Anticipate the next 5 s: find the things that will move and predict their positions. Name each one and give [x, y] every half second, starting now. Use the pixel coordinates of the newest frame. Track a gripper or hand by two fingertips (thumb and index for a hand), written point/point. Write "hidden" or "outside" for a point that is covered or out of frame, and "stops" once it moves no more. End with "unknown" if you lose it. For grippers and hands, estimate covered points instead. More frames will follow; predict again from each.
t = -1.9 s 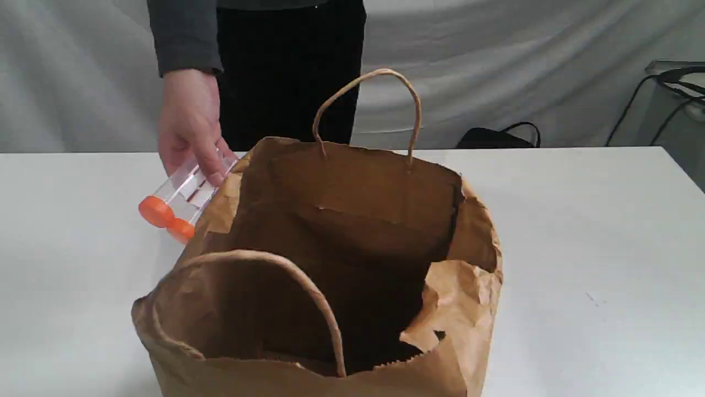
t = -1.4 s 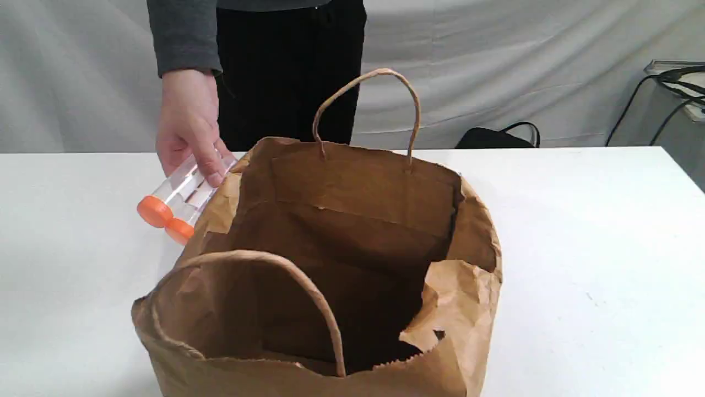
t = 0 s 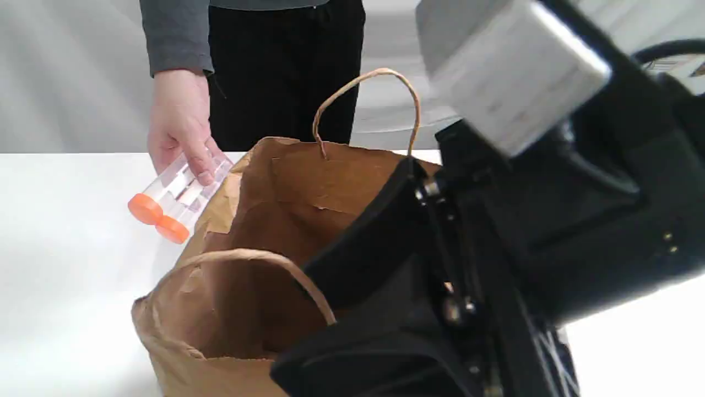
brown paper bag: [325, 280] [325, 279] [325, 279] [325, 279] [325, 279] [325, 279] [325, 279] [325, 278] [327, 277] [320, 275] [318, 266]
clear tube with orange cap: [170, 185] [166, 183] [169, 180] [175, 181] [180, 183] [176, 180] [173, 178] [169, 173] [169, 166] [164, 162] [161, 161]
clear tube with orange cap: [196, 198] [193, 197] [194, 194] [200, 194] [204, 195] [201, 193] [197, 191] [195, 187] [196, 185] [194, 180] [192, 176]
left gripper: outside outside outside outside outside outside [253, 148]/[293, 139] [275, 158]/[292, 149] [292, 167]/[304, 159] [291, 162]/[302, 154] [272, 146]/[283, 138]
right gripper: [274, 373]/[302, 276] [274, 307]/[289, 267] [279, 289]/[286, 271] [279, 289]/[286, 271] [279, 289]/[286, 271] [279, 289]/[286, 271] [279, 289]/[286, 271] [279, 289]/[287, 271] [280, 288]/[287, 270] [269, 249]/[278, 230] [264, 158]/[273, 143]
human hand: [207, 181]/[166, 179] [204, 178]/[162, 176] [205, 176]/[163, 174] [210, 176]/[169, 175] [214, 177]/[172, 177] [211, 175]/[169, 174] [207, 173]/[165, 172] [206, 168]/[163, 167] [208, 162]/[163, 162] [204, 158]/[158, 158] [201, 156]/[154, 156]

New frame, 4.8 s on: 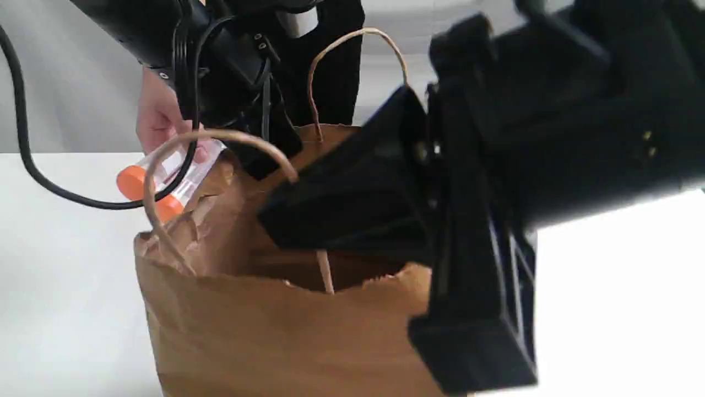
brown paper bag: [314, 273] [325, 255] [319, 254] [302, 265] stops
left gripper: [289, 157]/[300, 149] [248, 130]/[257, 123] [233, 124]/[242, 116] [237, 132]/[246, 123] [243, 130]/[253, 120] [252, 138]/[262, 128] [262, 149]/[272, 138] [251, 126]/[263, 113] [201, 123]/[214, 106] [143, 118]/[152, 93] outside
right gripper: [261, 221]/[271, 201] [267, 63]/[276, 57] [272, 38]/[280, 33] [274, 102]/[283, 88] [294, 184]/[303, 167] [296, 215]/[319, 180] [280, 227]/[335, 157] [314, 200]/[365, 134] [423, 191]/[435, 151] outside outside
human hand: [201, 156]/[154, 156] outside outside [260, 94]/[245, 97] [176, 118]/[149, 117] outside outside [63, 75]/[49, 64] outside outside outside

